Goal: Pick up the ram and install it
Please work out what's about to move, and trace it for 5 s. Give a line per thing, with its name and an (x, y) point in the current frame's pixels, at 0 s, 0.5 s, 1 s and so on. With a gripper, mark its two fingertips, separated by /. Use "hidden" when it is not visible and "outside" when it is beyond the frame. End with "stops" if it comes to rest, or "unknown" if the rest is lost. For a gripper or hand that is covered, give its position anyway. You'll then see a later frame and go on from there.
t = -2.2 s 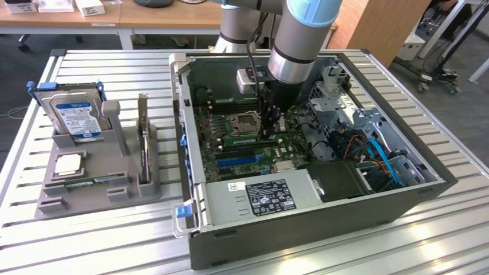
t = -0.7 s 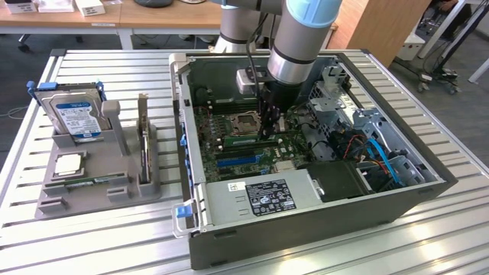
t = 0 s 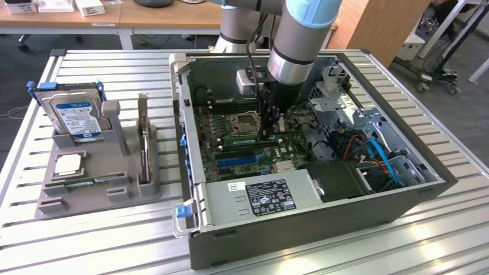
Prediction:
gripper: (262, 137)/(263, 138) (262, 137)/(263, 138) (262, 137)/(263, 138) (262, 138)/(262, 139) (262, 139)/(262, 140) (262, 139)/(262, 140) (262, 138)/(262, 140) (261, 138)/(263, 141) (262, 135)/(263, 138) (264, 130)/(265, 133) (265, 126)/(266, 129)

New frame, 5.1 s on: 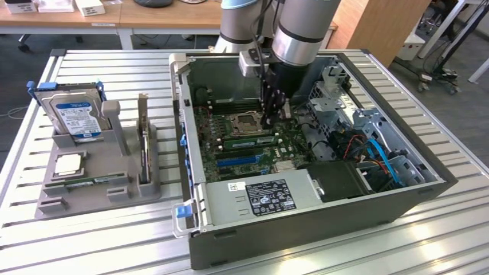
gripper: (265, 125)/(266, 128) (265, 124)/(266, 127) (265, 124)/(267, 127) (265, 124)/(267, 127) (266, 125)/(266, 126) (266, 126)/(266, 126) (266, 126)/(266, 126) (268, 125)/(268, 125) (272, 125)/(272, 125) (276, 125)/(276, 125) (279, 124)/(279, 124)

